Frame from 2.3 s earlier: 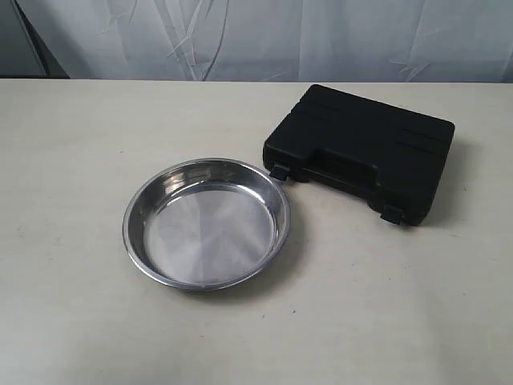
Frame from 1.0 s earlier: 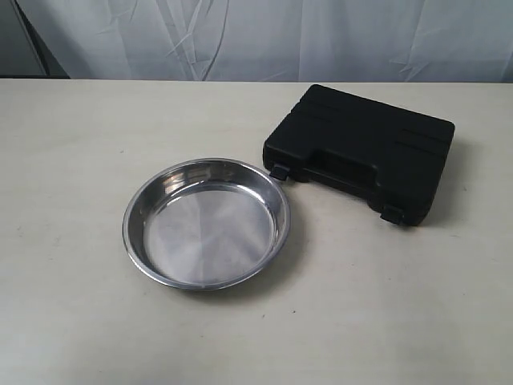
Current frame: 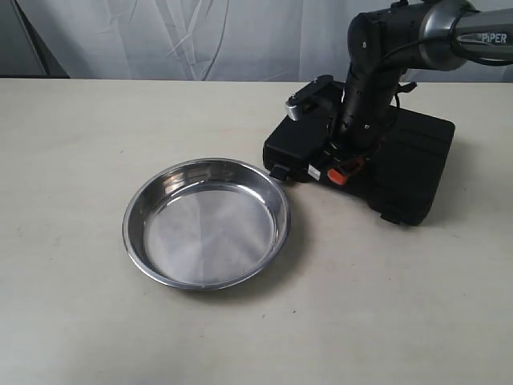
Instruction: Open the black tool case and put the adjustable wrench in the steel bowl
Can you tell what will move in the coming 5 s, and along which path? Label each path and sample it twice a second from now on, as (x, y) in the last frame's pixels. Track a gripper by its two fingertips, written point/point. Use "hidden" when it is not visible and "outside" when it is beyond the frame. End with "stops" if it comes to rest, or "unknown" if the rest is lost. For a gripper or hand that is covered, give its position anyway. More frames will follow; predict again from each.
black tool case: (360, 152) (361, 152) (364, 160) (376, 164) (383, 170) (387, 177) (386, 183) (386, 183) (387, 181) (387, 178) (383, 181)
robot's right gripper: (336, 183)/(351, 169) (342, 188)/(355, 176) (339, 181)/(350, 172) (353, 133)/(363, 126) (434, 53)/(435, 52) (468, 19)/(468, 19) (330, 187)/(351, 176) (338, 199)/(358, 188) (342, 207)/(351, 202) (337, 195)/(347, 190) (325, 195)/(334, 192)

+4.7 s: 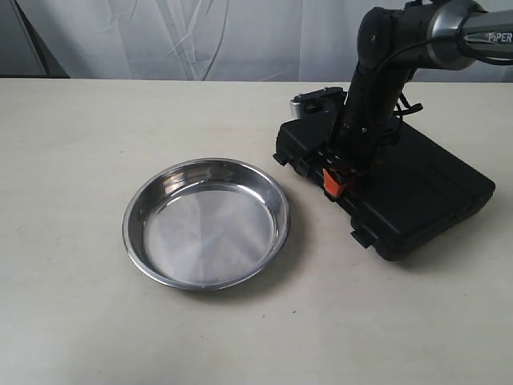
black tool case: (385, 178) (382, 183) (390, 170) (408, 152) (413, 155) (412, 164) stops
robot's right gripper: (330, 197)/(340, 193) (327, 195)/(336, 191) (375, 123)/(386, 116) (450, 49)/(459, 40) (481, 28)/(489, 19) (380, 103)/(381, 103) (383, 189)/(384, 189) (380, 100)/(380, 100) (370, 151)/(381, 145) (376, 180)/(396, 169) (373, 186)/(392, 176)

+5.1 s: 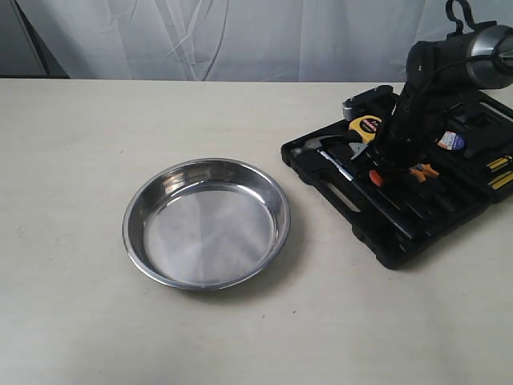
adjustable wrench with black handle: (391, 182) (390, 180) (386, 168) (388, 164) (344, 178) (289, 196) (234, 214) (227, 227) (232, 236) stops
robot's right gripper: (375, 186)/(387, 180) (373, 181)/(386, 174) (370, 169)/(383, 163) (375, 166)/(388, 159) (342, 158)/(355, 152) (203, 195)/(214, 184) (206, 225)/(218, 214) (205, 209)/(216, 199) (236, 155)/(236, 155) (296, 167)/(296, 167) (288, 212)/(288, 212)

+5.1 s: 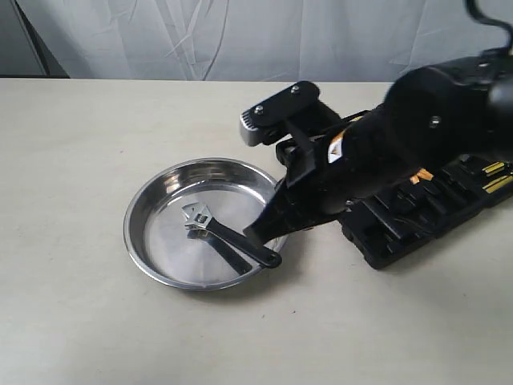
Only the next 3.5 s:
robot's right gripper: (278, 215)/(278, 215) (230, 218)/(253, 202) (246, 247)/(246, 247) (288, 250)/(289, 250) outside outside stops

